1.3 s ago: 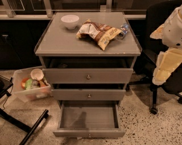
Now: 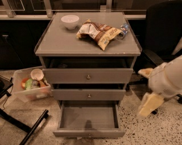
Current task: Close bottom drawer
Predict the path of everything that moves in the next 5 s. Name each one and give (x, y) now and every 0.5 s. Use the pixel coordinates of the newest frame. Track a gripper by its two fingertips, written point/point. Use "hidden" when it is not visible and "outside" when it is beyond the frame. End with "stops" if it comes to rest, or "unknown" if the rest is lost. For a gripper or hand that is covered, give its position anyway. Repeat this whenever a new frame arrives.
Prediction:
white robot gripper with yellow fingers: (138, 72)/(139, 116) (133, 83)/(132, 125) (127, 93)/(125, 134) (120, 107)/(118, 140) (112, 121)/(112, 144) (112, 121)/(111, 144) (113, 121)/(111, 144) (110, 124)/(107, 144) (107, 131)/(105, 143) (104, 137)/(104, 140) (104, 135)/(104, 138)

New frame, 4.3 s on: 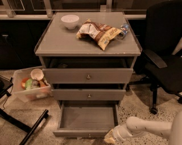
gray bottom drawer: (89, 120) (89, 120) (89, 120) (89, 119) (89, 117) (89, 111) (89, 106) (89, 106) (89, 106) (89, 105) (89, 102)
white robot gripper with yellow fingers: (105, 137)/(104, 140) (104, 136)/(104, 139) (103, 135)/(104, 137) (102, 133)/(102, 137) (102, 129)/(100, 137) (103, 122)/(99, 137) (104, 116)/(98, 137) (105, 116)/(98, 134) (104, 117)/(100, 125) (101, 115)/(100, 117) (101, 110)/(99, 115)

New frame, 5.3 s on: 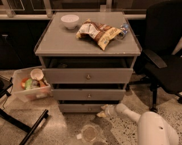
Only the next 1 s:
white robot gripper with yellow fingers: (101, 107)/(97, 115) (103, 107)/(97, 119) (104, 106)/(98, 123)

